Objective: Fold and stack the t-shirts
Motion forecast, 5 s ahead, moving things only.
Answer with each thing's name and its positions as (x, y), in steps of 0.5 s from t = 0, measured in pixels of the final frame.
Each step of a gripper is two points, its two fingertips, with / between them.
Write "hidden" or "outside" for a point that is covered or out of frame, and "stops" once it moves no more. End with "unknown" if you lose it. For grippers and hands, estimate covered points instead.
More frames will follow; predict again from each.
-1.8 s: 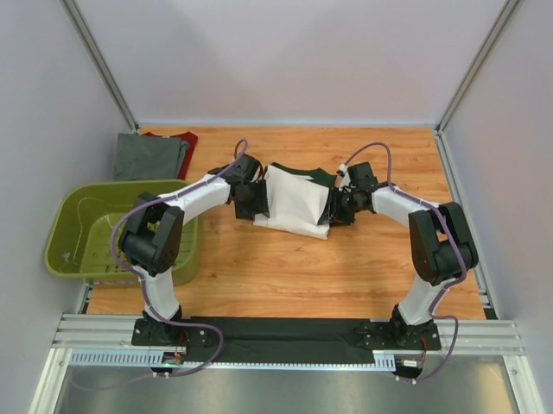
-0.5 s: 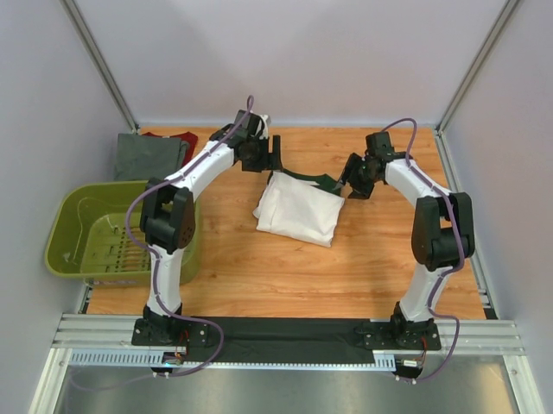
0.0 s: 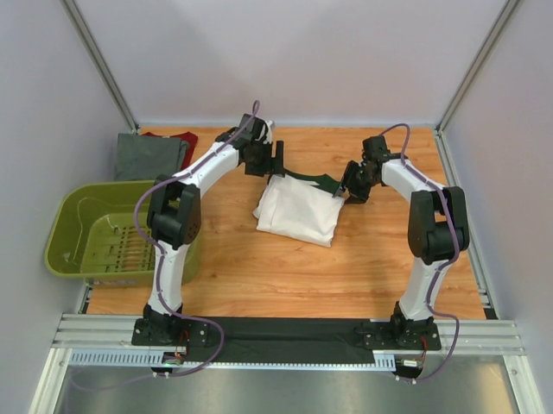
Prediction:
white and green t-shirt: (300, 206) (300, 206) (302, 200) (303, 192) (302, 184) (302, 182) stops
robot's left gripper: (266, 176)/(285, 176) (277, 178)/(283, 178) (276, 175)/(276, 175) (273, 167)/(273, 167) (267, 159)/(267, 159) (267, 164)/(267, 164) (266, 161)/(266, 161) (256, 159)/(270, 154) (295, 152)/(295, 152) (282, 191)/(282, 191) (268, 179)/(286, 176)
robot's right gripper: (335, 196)/(345, 202) (338, 199)/(338, 199) (336, 182)/(336, 182) (337, 168)/(337, 168) (334, 156)/(334, 156) (331, 147)/(331, 147) (329, 150)/(329, 150) (319, 143)/(338, 149) (327, 139)/(327, 139) (327, 168)/(327, 168) (326, 155)/(334, 157)

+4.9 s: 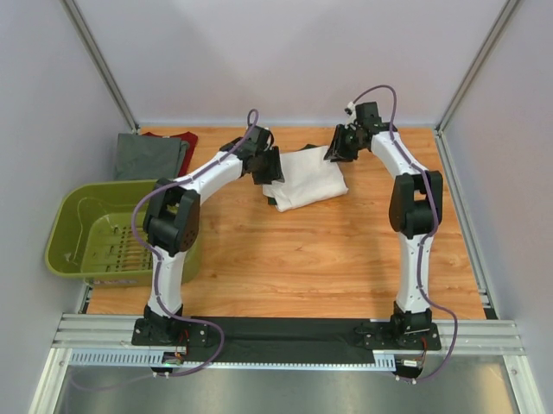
white and green t-shirt: (304, 178) (304, 178) (304, 178) (296, 171) (260, 173) (222, 168) (184, 159) (164, 154) (151, 156) stops
robot's left gripper: (272, 183)/(284, 181) (263, 179)/(285, 173) (269, 186)/(283, 181) (273, 174)/(273, 174) (237, 166)/(237, 166) (200, 153)/(200, 153) (162, 139)/(162, 139) (136, 136)/(136, 136) (122, 140)/(122, 140) (102, 140)/(129, 137) (135, 157)/(160, 145)
robot's right gripper: (327, 159)/(331, 160) (338, 144)/(360, 152) (356, 145)/(379, 155) (367, 146)/(390, 157) (369, 156)/(392, 167) (370, 158)/(393, 170) (371, 163)/(395, 175) (372, 167)/(396, 178) (372, 171)/(396, 182) (370, 164)/(395, 175) (369, 152)/(394, 163)

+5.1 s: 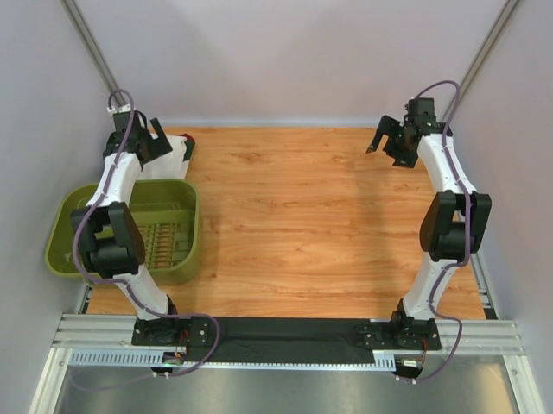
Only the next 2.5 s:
robot's left gripper: (143, 159)/(167, 148) (152, 141)/(181, 135) (148, 197)/(178, 190) (152, 208)/(181, 201) (151, 208)/(180, 201) unknown
robot's right gripper: (369, 152)/(394, 164) (382, 128)/(409, 140) (377, 184)/(402, 196) stops

